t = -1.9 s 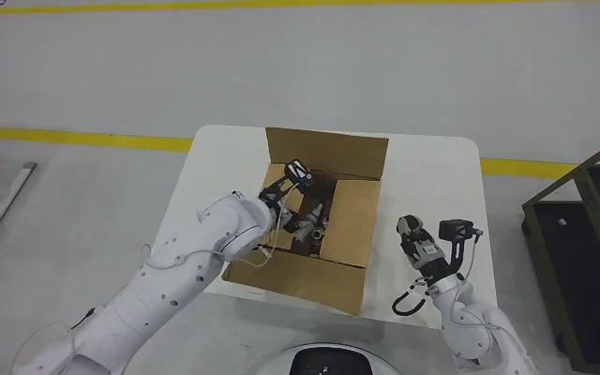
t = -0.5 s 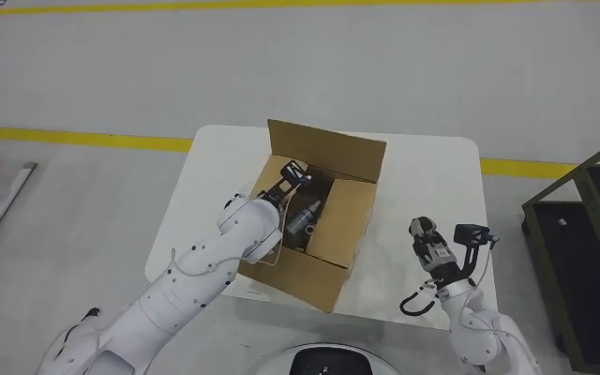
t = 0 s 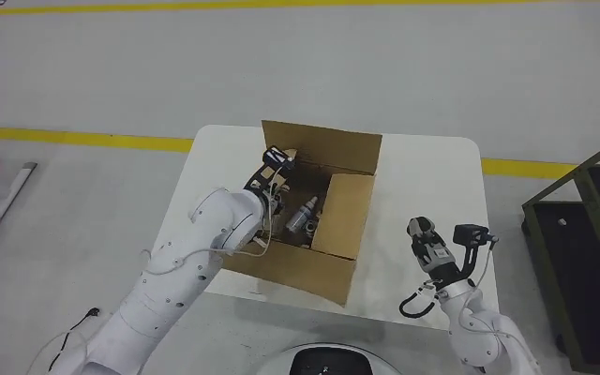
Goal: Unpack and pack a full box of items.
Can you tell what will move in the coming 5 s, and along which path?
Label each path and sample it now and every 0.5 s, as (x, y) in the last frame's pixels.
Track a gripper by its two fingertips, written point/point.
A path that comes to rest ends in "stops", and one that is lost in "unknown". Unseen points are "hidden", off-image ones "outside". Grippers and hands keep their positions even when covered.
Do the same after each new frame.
cardboard box: (306, 214) (316, 221) (326, 228) (330, 230) (329, 230) (329, 230) (308, 228) (301, 227) stops
clear plastic water bottle: (276, 217) (286, 223) (297, 229) (301, 232) (301, 232) (301, 232) (282, 229) (276, 228) stops
small white spray bottle: (301, 215) (311, 222) (321, 230) (325, 233) (324, 233) (324, 233) (307, 230) (300, 229) stops
round metal flange: (312, 228) (322, 235) (332, 243) (336, 245) (336, 245) (336, 245) (318, 242) (311, 241) stops
green-handled adjustable wrench: (323, 232) (334, 238) (344, 245) (348, 247) (347, 247) (347, 247) (330, 245) (324, 244) (322, 244) hidden hidden
robot's left gripper: (274, 192)/(277, 195) (277, 197)/(278, 198) (227, 189)/(269, 210) (195, 195)/(244, 215) (198, 199)/(246, 218) (208, 161)/(258, 184) (236, 155)/(283, 185) (275, 165)/(317, 200) (293, 180)/(329, 215) (313, 219)/(346, 244) (311, 221)/(344, 239)
robot's right gripper: (409, 219)/(410, 219) (412, 213)/(413, 213) (400, 218)/(400, 218) (401, 220)/(402, 220) (402, 219)/(402, 219) (418, 223)/(418, 223) (376, 229)/(376, 229) (377, 221)/(378, 221) (425, 214)/(425, 214) (423, 224)/(423, 224) (404, 232)/(404, 232)

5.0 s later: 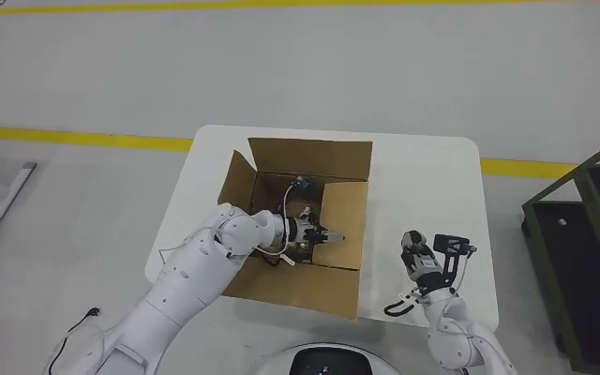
cardboard box: (298, 225) (301, 226) (307, 225) (310, 224) stops
robot's left gripper: (311, 221)/(344, 239) (319, 224)/(343, 228) (331, 213)/(351, 216) (368, 202)/(398, 214) (388, 210)/(427, 236) (378, 181)/(416, 205) (327, 179)/(368, 213) (294, 216)/(334, 246) (291, 220)/(332, 247) (291, 220)/(332, 247) (269, 222)/(314, 241)
robot's right gripper: (404, 232)/(404, 232) (374, 241)/(374, 241) (375, 239)/(375, 239) (454, 222)/(455, 222) (500, 221)/(501, 222) (486, 209)/(486, 210) (456, 187)/(467, 197) (418, 187)/(443, 198) (389, 203)/(421, 208) (409, 208)/(410, 208) (411, 210)/(411, 210)

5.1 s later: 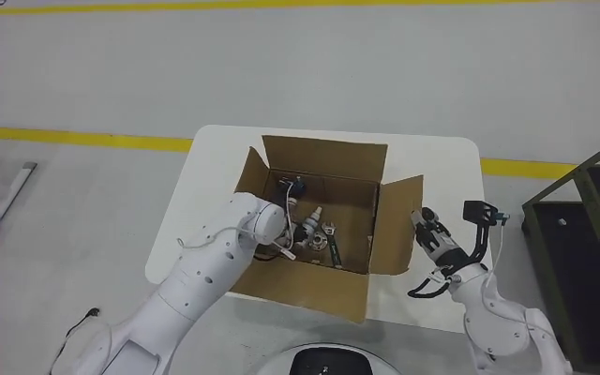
robot's left gripper: (270, 222)/(315, 240) (267, 215)/(311, 234) (277, 220)/(299, 231) (269, 219)/(305, 237) (265, 217)/(306, 238) (264, 214)/(306, 236) (264, 213)/(306, 234) (256, 213)/(299, 235) (260, 216)/(293, 234) (253, 213)/(295, 235) (262, 213)/(303, 234)

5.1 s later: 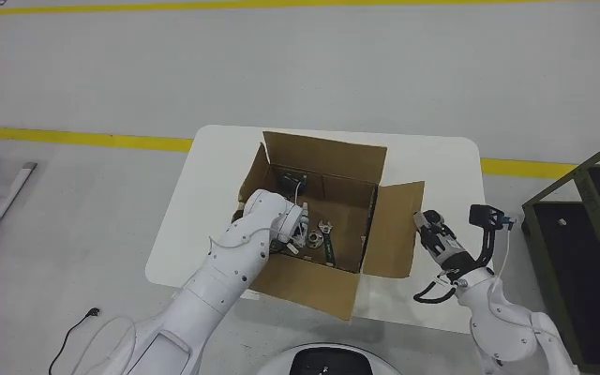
cardboard box: (313, 221) (313, 221) (313, 221) (313, 221) (310, 221) (308, 221) (308, 221) (308, 221) (307, 221) (313, 217) (329, 214)
clear plastic water bottle: hidden hidden hidden hidden hidden hidden (292, 221) (301, 219) (306, 211) (307, 210) (306, 185)
small white spray bottle: (302, 224) (302, 224) (302, 224) (302, 224) (300, 224) (299, 224) (301, 224) (301, 224) (299, 224) (304, 221) (318, 218)
round metal flange: (314, 239) (314, 239) (314, 239) (314, 239) (312, 239) (311, 239) (311, 239) (311, 239) (310, 239) (315, 235) (329, 232)
green-handled adjustable wrench: (328, 243) (328, 243) (328, 243) (328, 243) (326, 242) (324, 242) (324, 242) (324, 242) (324, 243) (329, 239) (344, 236)
robot's left gripper: (263, 212)/(306, 234) (266, 210)/(309, 234) (264, 210)/(301, 234) (260, 214)/(297, 236) (262, 217)/(293, 236) (260, 219)/(292, 238) (270, 220)/(288, 231) (284, 214)/(305, 226) (292, 206)/(314, 219) (292, 207)/(314, 219) (293, 182)/(317, 195)
robot's right gripper: (412, 212)/(419, 214) (430, 195)/(467, 201) (447, 194)/(448, 194) (450, 193)/(450, 193) (451, 195)/(451, 195) (452, 195)/(453, 195) (449, 196)/(449, 196) (424, 194)/(433, 198) (388, 216)/(397, 218) (407, 212)/(407, 212) (426, 209)/(426, 209)

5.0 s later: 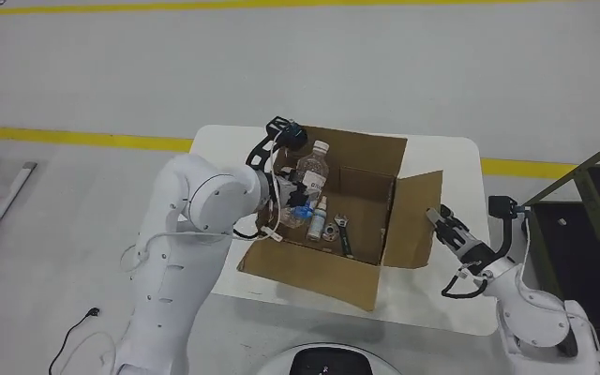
cardboard box: (329, 214) (337, 213) (343, 217) (352, 223) stops
clear plastic water bottle: (306, 185) (290, 177) (290, 177) (274, 178) (247, 211) (232, 242) (234, 245) (225, 247) (222, 247) stops
small white spray bottle: (318, 218) (323, 218) (327, 220) (336, 224) stops
round metal flange: (329, 232) (334, 232) (338, 234) (348, 239) stops
green-handled adjustable wrench: (344, 236) (349, 236) (353, 239) (363, 244) stops
robot's left gripper: (293, 182)/(317, 195) (277, 173)/(300, 187) (277, 173)/(300, 187) (264, 170)/(287, 184) (236, 205)/(257, 218) (220, 239)/(241, 249) (221, 238)/(241, 247) (208, 240)/(229, 247) (203, 242)/(224, 250) (205, 244)/(228, 252) (192, 240)/(238, 256)
robot's right gripper: (426, 209)/(426, 209) (432, 210)/(433, 210) (435, 213)/(435, 213) (450, 223)/(450, 223) (451, 220)/(455, 221) (459, 220)/(475, 223) (460, 214)/(477, 218) (453, 212)/(471, 215) (449, 212)/(468, 216) (450, 212)/(469, 216) (458, 208)/(474, 212)

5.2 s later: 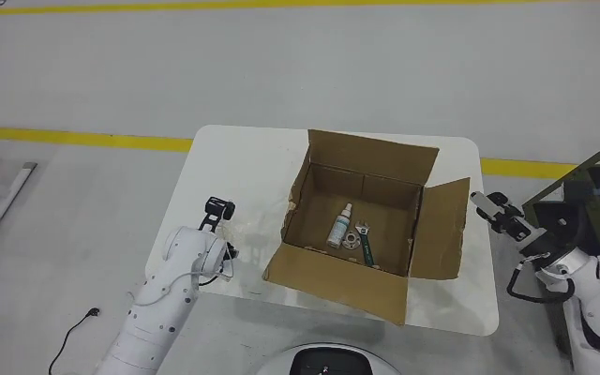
cardboard box: (356, 223) (356, 223) (356, 223) (356, 223) (358, 224) (365, 229) (366, 231) stops
small white spray bottle: (339, 226) (339, 226) (339, 226) (339, 226) (340, 227) (344, 231) (347, 234) (349, 237) stops
round metal flange: (351, 240) (351, 240) (351, 240) (351, 240) (352, 241) (357, 245) (359, 248) (361, 251) stops
green-handled adjustable wrench: (366, 245) (366, 245) (366, 245) (366, 245) (367, 246) (374, 251) (376, 253) stops
robot's left gripper: (192, 238)/(240, 255) (204, 211)/(259, 232) (254, 175)/(309, 212) (269, 189)/(315, 222) (287, 208)/(298, 215) (299, 222)/(299, 222) (286, 230)/(301, 231) (265, 228)/(315, 232) (265, 228)/(316, 232) (236, 208)/(287, 204) (236, 208)/(287, 204)
robot's right gripper: (472, 196)/(484, 200) (429, 198)/(436, 198) (425, 209)/(426, 209) (431, 211)/(431, 211) (431, 211)/(431, 211) (432, 210)/(432, 210) (416, 221)/(416, 221) (399, 229)/(399, 229) (385, 229)/(386, 230) (376, 233)/(376, 234) (362, 225)/(363, 226)

